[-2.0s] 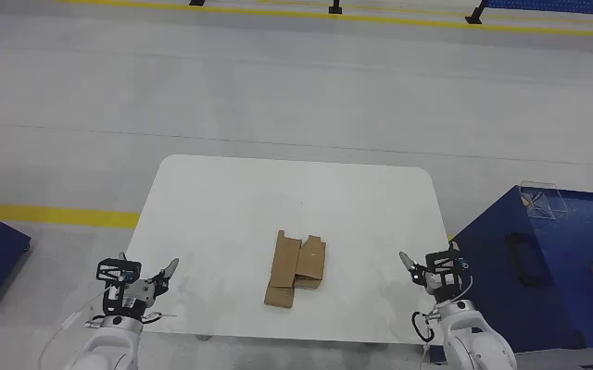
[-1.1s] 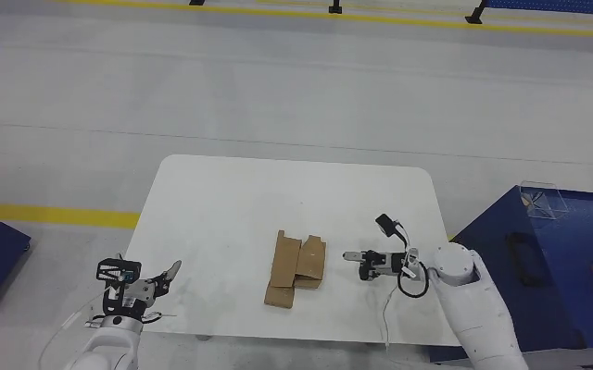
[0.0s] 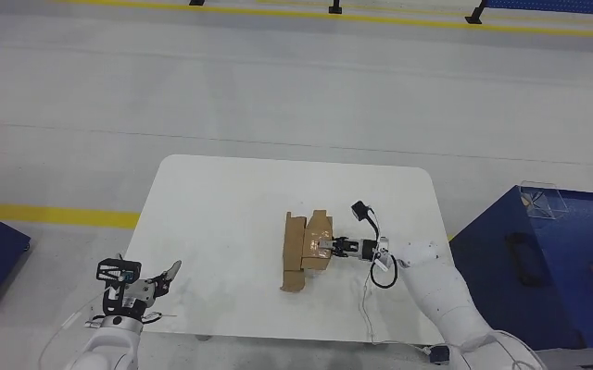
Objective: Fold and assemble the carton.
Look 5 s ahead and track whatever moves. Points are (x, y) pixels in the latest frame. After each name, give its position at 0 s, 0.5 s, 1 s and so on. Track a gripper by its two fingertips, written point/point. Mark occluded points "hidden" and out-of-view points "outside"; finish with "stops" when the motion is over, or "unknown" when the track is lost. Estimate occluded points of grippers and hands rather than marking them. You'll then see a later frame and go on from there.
brown cardboard carton: (306, 248) (337, 252) (341, 261) (385, 266) (398, 211) (433, 209) (416, 237) (345, 242) (380, 213) (398, 181) (385, 254)
robot's right gripper: (317, 243)/(317, 243) (361, 259)/(361, 258) (365, 273)/(365, 272) (382, 272)/(381, 272) (374, 204)/(375, 205) (409, 188)/(410, 189) (406, 267)/(405, 267) (384, 266)/(383, 265) (401, 243)/(401, 241) (428, 197)/(429, 196) (406, 288)/(407, 289)

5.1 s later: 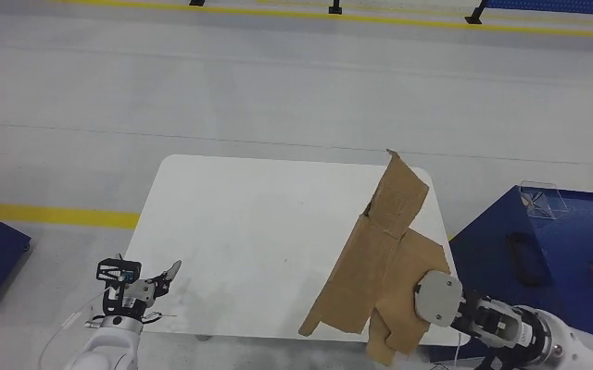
brown cardboard carton: (382, 268) (413, 290) (324, 262) (321, 253) (316, 249) (296, 270) (277, 283) (271, 241) (286, 228) (289, 231) (276, 242)
robot's left gripper: (122, 254)/(182, 262) (122, 254)/(182, 262) (122, 254)/(182, 262) (122, 254)/(182, 262) (198, 257)/(217, 254) (254, 277)/(240, 271) (273, 289)/(272, 288) (267, 251)/(267, 251) (278, 228)/(277, 228) (277, 228)/(276, 228) (240, 222)/(198, 225)
robot's right gripper: (412, 288)/(413, 288) (428, 305)/(428, 304) (350, 272)/(349, 271) (351, 266)/(350, 265) (343, 247)/(343, 247) (321, 269)/(320, 269) (303, 282)/(299, 285) (323, 269)/(298, 270) (325, 285)/(306, 253) (317, 257)/(314, 253) (313, 263)/(313, 263)

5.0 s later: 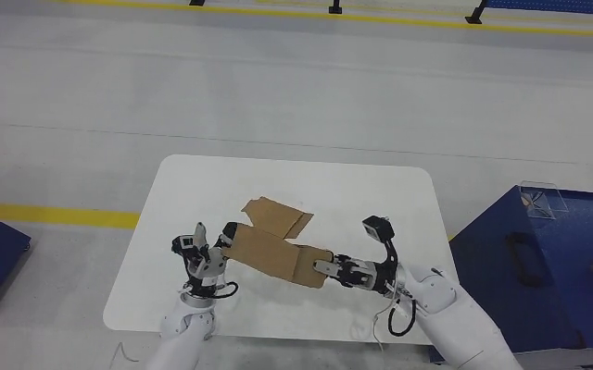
brown cardboard carton: (276, 242) (275, 307) (280, 325) (284, 321) (289, 309) (295, 289) (295, 285) (295, 289) (297, 293) (296, 293) (287, 299)
robot's left gripper: (240, 222)/(198, 225) (236, 229)/(192, 217) (274, 278)/(253, 256) (280, 297)/(254, 266) (267, 283)/(258, 268) (225, 286)/(249, 282) (236, 296)/(268, 297) (242, 300)/(276, 302) (249, 293)/(280, 294) (255, 292)/(284, 293) (263, 292)/(283, 294)
robot's right gripper: (313, 263)/(313, 263) (303, 314)/(303, 314) (304, 329)/(304, 329) (308, 321)/(308, 321) (311, 305)/(311, 305) (323, 283)/(323, 283) (323, 281)/(323, 281) (322, 286)/(322, 285) (318, 293)/(318, 293) (325, 283)/(325, 282) (318, 297)/(318, 297)

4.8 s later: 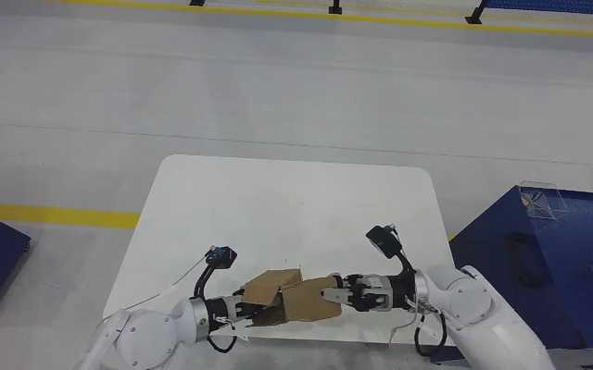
brown cardboard carton: (290, 298) (283, 300) (277, 302) (285, 294) (286, 290) (276, 283) (271, 279) (276, 283) (282, 290) (287, 290) (290, 287)
robot's left gripper: (257, 294)/(286, 297) (275, 295)/(275, 295) (276, 298)/(276, 297) (302, 308)/(302, 308) (304, 308)/(304, 307) (295, 302)/(295, 301) (289, 291)/(289, 291) (290, 291)/(290, 290) (300, 309)/(300, 308) (304, 307)/(304, 306) (306, 299)/(306, 298)
robot's right gripper: (320, 293)/(320, 293) (319, 296)/(319, 296) (364, 283)/(343, 257) (358, 267)/(354, 245) (317, 301)/(327, 274) (307, 297)/(317, 271) (302, 300)/(310, 271) (309, 277)/(322, 258) (303, 274)/(319, 256) (332, 266)/(335, 245) (311, 287)/(320, 263)

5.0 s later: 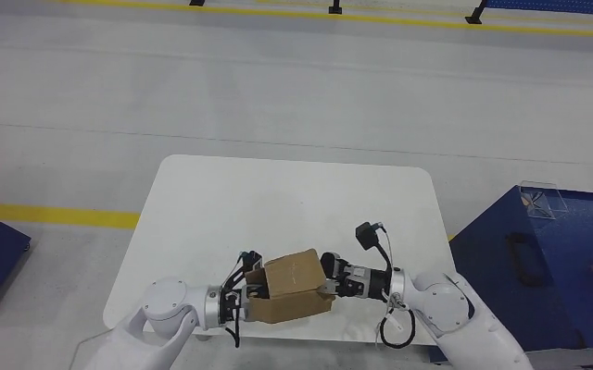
brown cardboard carton: (290, 287) (285, 280) (277, 269) (274, 269) (279, 277) (280, 276) (278, 273) (276, 272) (273, 271) (271, 271) (276, 276)
robot's left gripper: (306, 299)/(306, 298) (303, 296)/(303, 296) (289, 271)/(289, 271) (292, 276)/(292, 276) (296, 283)/(296, 283) (295, 282)/(295, 282) (292, 277)/(292, 277) (294, 279)/(294, 278) (291, 280)/(291, 279) (296, 282)/(296, 281) (302, 290)/(302, 290)
robot's right gripper: (311, 287)/(320, 263) (308, 283)/(318, 261) (327, 266)/(336, 249) (307, 273)/(324, 255) (302, 271)/(320, 250) (301, 260)/(331, 233) (293, 264)/(324, 236) (287, 273)/(317, 241) (325, 252)/(347, 234) (312, 282)/(329, 262) (316, 275)/(328, 253)

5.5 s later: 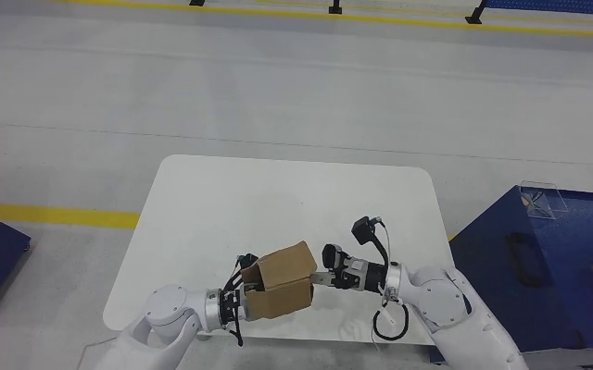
brown cardboard carton: (280, 281) (278, 282) (274, 278) (272, 276) (272, 275) (277, 269) stops
robot's left gripper: (303, 292)/(303, 291) (302, 293)/(302, 293) (302, 292)/(302, 292) (299, 286)/(299, 286) (299, 285)/(299, 285) (305, 281)/(305, 280) (302, 258)/(302, 258) (286, 287)/(286, 287) (315, 275)/(276, 240) (310, 270)/(267, 222) (287, 279)/(264, 222)
robot's right gripper: (308, 278)/(323, 254) (303, 280)/(320, 255) (304, 269)/(318, 247) (301, 272)/(317, 252) (335, 238)/(343, 221) (354, 229)/(355, 216) (354, 229)/(355, 216) (354, 229)/(355, 216) (354, 229)/(355, 216) (354, 229)/(355, 216) (327, 227)/(351, 211)

